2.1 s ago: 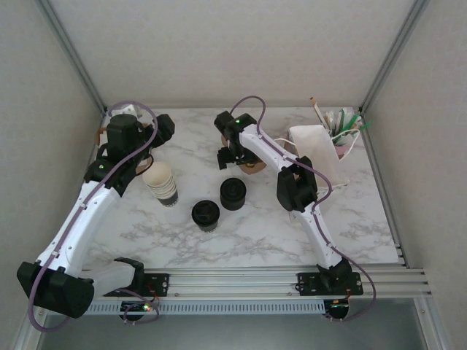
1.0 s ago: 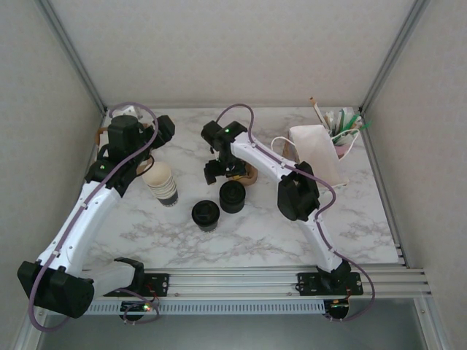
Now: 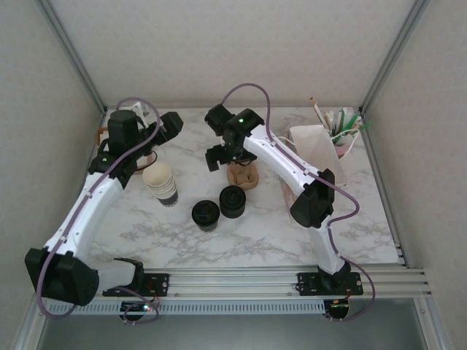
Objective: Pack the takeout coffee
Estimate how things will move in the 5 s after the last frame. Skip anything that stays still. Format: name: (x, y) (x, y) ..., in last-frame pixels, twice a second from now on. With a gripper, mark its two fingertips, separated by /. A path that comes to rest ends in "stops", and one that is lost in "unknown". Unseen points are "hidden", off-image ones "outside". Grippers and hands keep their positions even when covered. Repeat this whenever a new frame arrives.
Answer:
robot's left gripper: (157, 129)/(177, 118) (169, 129)/(186, 117) (171, 130)/(188, 118) (173, 131)/(191, 119) (173, 131)/(191, 119) (173, 131)/(191, 119) (174, 133)/(192, 121) (177, 134)/(194, 123) (188, 134)/(197, 128) (195, 138)/(202, 134) (207, 144)/(208, 143)
robot's right gripper: (217, 167)/(243, 160) (231, 155)/(247, 152) (232, 158)/(246, 155) (233, 161)/(245, 158) (234, 161)/(244, 159) stops

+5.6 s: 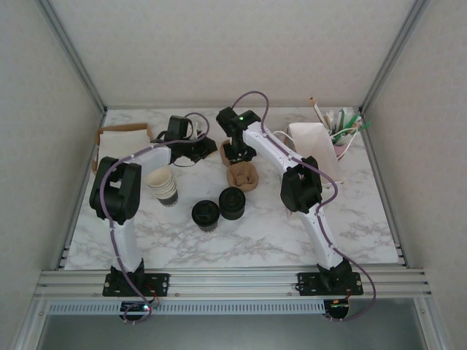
robot's left gripper: (217, 150)/(218, 149) (222, 149)/(225, 146) (221, 152)/(225, 148) (221, 155)/(226, 151) stops

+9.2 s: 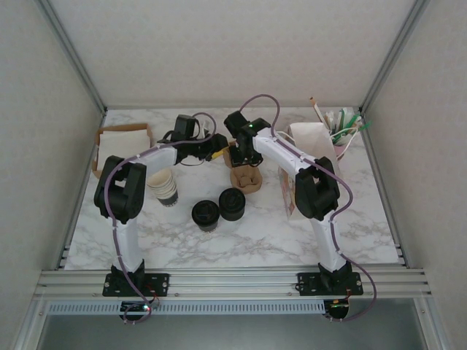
brown pulp cup carrier: (242, 166) (242, 166) (242, 166) (242, 166) (241, 165) (240, 164) (239, 157) (236, 146) (230, 140) (236, 134) (275, 132)
robot's left gripper: (223, 151)/(229, 145) (218, 146)/(221, 143) (218, 149)/(220, 147) (218, 155)/(221, 153) (219, 157)/(222, 155) (219, 156)/(222, 154) (219, 156)/(222, 153) (216, 143)/(219, 139) (198, 137)/(203, 131) (194, 136)/(202, 128) (212, 138)/(227, 128)
robot's right gripper: (238, 163)/(248, 162) (237, 163)/(247, 162) (238, 164)/(247, 163) (239, 164)/(245, 163) (238, 164)/(244, 163) (237, 161)/(242, 161) (237, 156)/(243, 155) (234, 145)/(240, 145) (225, 140)/(230, 140) (230, 133)/(235, 133) (269, 131)/(275, 132)

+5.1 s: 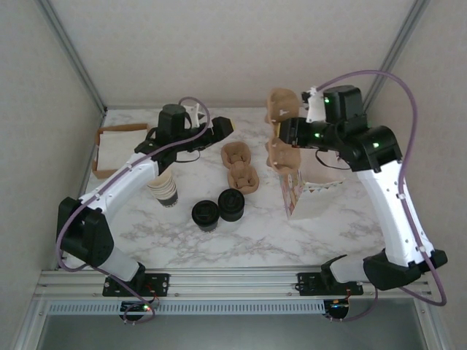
brown pulp cup carrier: (283, 131) (302, 133) (319, 135) (318, 141) (317, 148) (314, 150) (314, 151) (315, 153) (314, 156) (312, 160) (310, 165)
robot's left gripper: (218, 136)/(233, 127) (246, 138)/(261, 135) (266, 152)/(277, 151) (274, 152)/(279, 151) stops
robot's right gripper: (281, 130)/(287, 131) (313, 133)/(320, 134) (315, 134)/(322, 135) (316, 142)/(322, 143) (314, 147)/(320, 147) (310, 150)/(317, 151) (311, 151)/(317, 151) (311, 153)/(317, 154) (310, 155)/(316, 155) (309, 158)/(315, 158) (305, 169)/(311, 170)

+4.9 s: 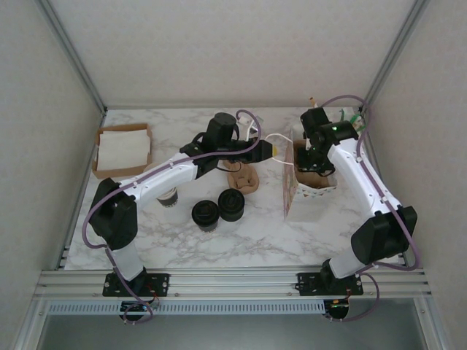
brown pulp cup carrier: (311, 165) (309, 167) (306, 169) (304, 171) (302, 173) (300, 173) (296, 173) (292, 174) stops
white paper bag with handles: (309, 174) (307, 174) (305, 175) (303, 176) (301, 177) (298, 176) (293, 176) (290, 174) stops
robot's left gripper: (274, 153)/(276, 152) (273, 150)/(275, 150) (266, 150)/(268, 149) (263, 149)/(265, 148) (264, 150)/(266, 149) (264, 150)/(265, 150) (258, 153)/(259, 153) (257, 155)/(257, 154) (257, 155)/(257, 154) (255, 153)/(256, 153) (255, 142)/(256, 142)
robot's right gripper: (305, 169)/(311, 169) (303, 175)/(309, 175) (293, 176)/(298, 176) (294, 177)/(300, 177) (294, 183)/(299, 183) (288, 183)/(293, 183) (283, 183)/(288, 183) (281, 186)/(287, 186) (280, 188)/(288, 188) (281, 188)/(291, 187) (278, 175)/(289, 174)

